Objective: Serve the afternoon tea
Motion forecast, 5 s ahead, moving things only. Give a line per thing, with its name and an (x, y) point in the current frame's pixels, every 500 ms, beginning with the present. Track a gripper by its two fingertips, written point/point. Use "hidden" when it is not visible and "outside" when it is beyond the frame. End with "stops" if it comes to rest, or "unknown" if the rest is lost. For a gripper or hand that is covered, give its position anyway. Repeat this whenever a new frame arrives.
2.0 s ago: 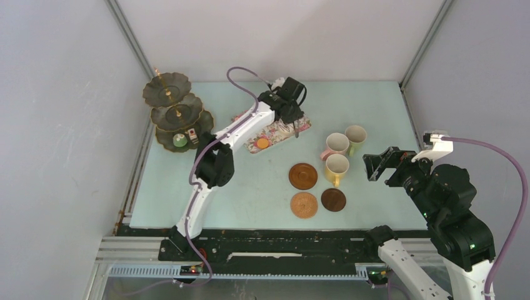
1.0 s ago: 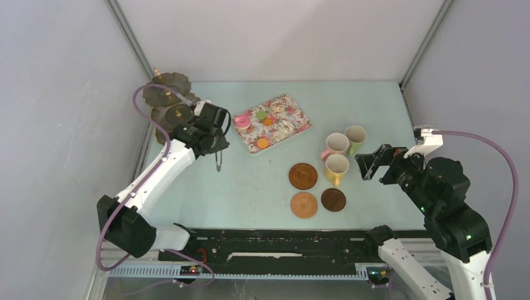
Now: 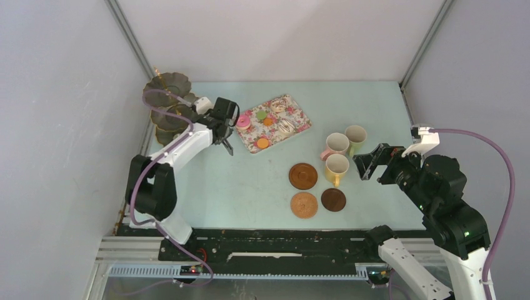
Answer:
metal tongs: (224, 138) (220, 133) (220, 135) (219, 134) (220, 134) (232, 139) (244, 144) (239, 133) (235, 124) stops
robot's left gripper: (218, 137)/(222, 134) (215, 131)/(218, 129) (213, 136)/(218, 133) (211, 137)/(219, 133) (211, 134)/(219, 128) (226, 139)/(235, 134) (244, 143)/(253, 139) (235, 131)/(246, 128) (231, 126)/(243, 125) stops

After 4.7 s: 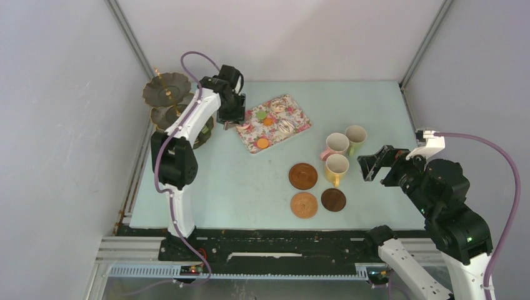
pink frosted cake: (243, 123) (243, 123) (243, 121) (241, 119) (229, 98) (202, 117) hidden hidden hidden hidden hidden
metal tongs: (234, 122) (234, 123) (235, 127) (233, 121) (217, 114) (197, 139) (184, 138) (189, 131) stops
robot's left gripper: (230, 125)/(242, 125) (230, 126)/(242, 125) (232, 130)/(242, 130) (232, 124)/(240, 124) (216, 114)/(225, 113) (193, 139)/(203, 136) (179, 139)/(188, 134) (186, 133)/(194, 128) (187, 131)/(197, 125) stops

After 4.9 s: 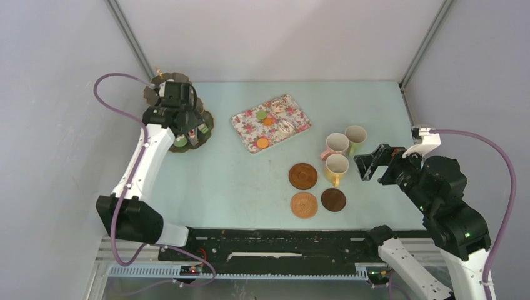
white drizzled donut: (285, 128) (285, 128) (285, 128) (285, 128) (285, 128) hidden hidden hidden (220, 125) (196, 128) (161, 127)
metal tongs: (188, 127) (201, 135) (241, 137) (275, 127) (280, 125) (280, 130) (279, 131) (266, 126) (227, 138) (190, 150) (162, 150)
robot's left gripper: (185, 129)/(197, 122) (191, 143)/(202, 135) (241, 142)/(253, 137) (272, 127)/(285, 124) (274, 128)/(288, 128) (275, 133)/(288, 134) (276, 135)/(287, 136) (270, 131)/(280, 132) (227, 134)/(238, 133) (188, 154)/(199, 149) (160, 154)/(169, 146)

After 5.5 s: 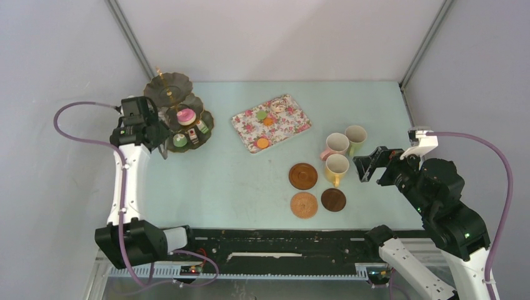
metal tongs: (161, 136) (163, 134) (165, 133) (167, 132) (176, 134) (202, 137) (228, 140) (257, 121) (269, 108) stops
robot's left gripper: (160, 140)/(168, 133) (160, 134)/(168, 127) (163, 137)/(173, 129) (163, 137)/(174, 129) (160, 140)/(172, 131) (168, 154)/(181, 146) (214, 151)/(226, 146) (256, 119)/(270, 119) (268, 108)/(281, 110) (264, 112)/(279, 114) (265, 114)/(280, 116)

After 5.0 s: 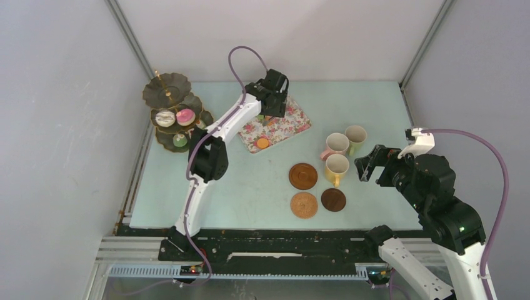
white drizzled donut: hidden hidden hidden hidden (265, 95) (252, 96) (238, 96) (227, 97) hidden hidden hidden
metal tongs: (272, 111) (272, 111) (271, 111) (268, 110) (252, 108) (242, 107) (232, 106) (222, 105) (215, 109) (211, 111) (210, 109)
robot's left gripper: (265, 114)/(280, 116) (268, 113)/(281, 114) (270, 114)/(279, 115) (270, 115)/(278, 115) (246, 108)/(256, 110) (205, 125)/(216, 124) (209, 109)/(219, 105) (208, 103)/(217, 98) (200, 110)/(209, 105) (195, 113)/(203, 107) (193, 115)/(203, 107)

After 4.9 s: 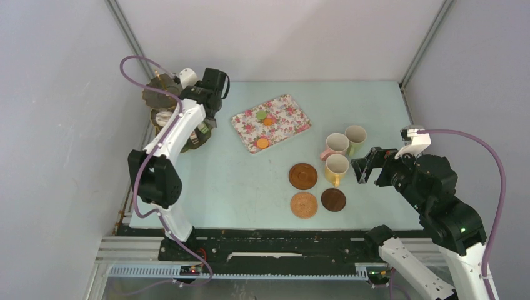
metal tongs: (210, 109) (210, 108) (211, 109) (212, 117) (209, 116) (212, 117) (208, 114) (213, 120) (210, 120) stops
robot's left gripper: (194, 115)/(203, 107) (195, 113)/(206, 105) (197, 112)/(208, 104) (200, 118)/(211, 110) (198, 116)/(208, 107) (202, 115)/(213, 107) (200, 114)/(212, 106) (206, 119)/(218, 113) (203, 122)/(215, 115) (201, 121)/(212, 115) (198, 120)/(210, 113)

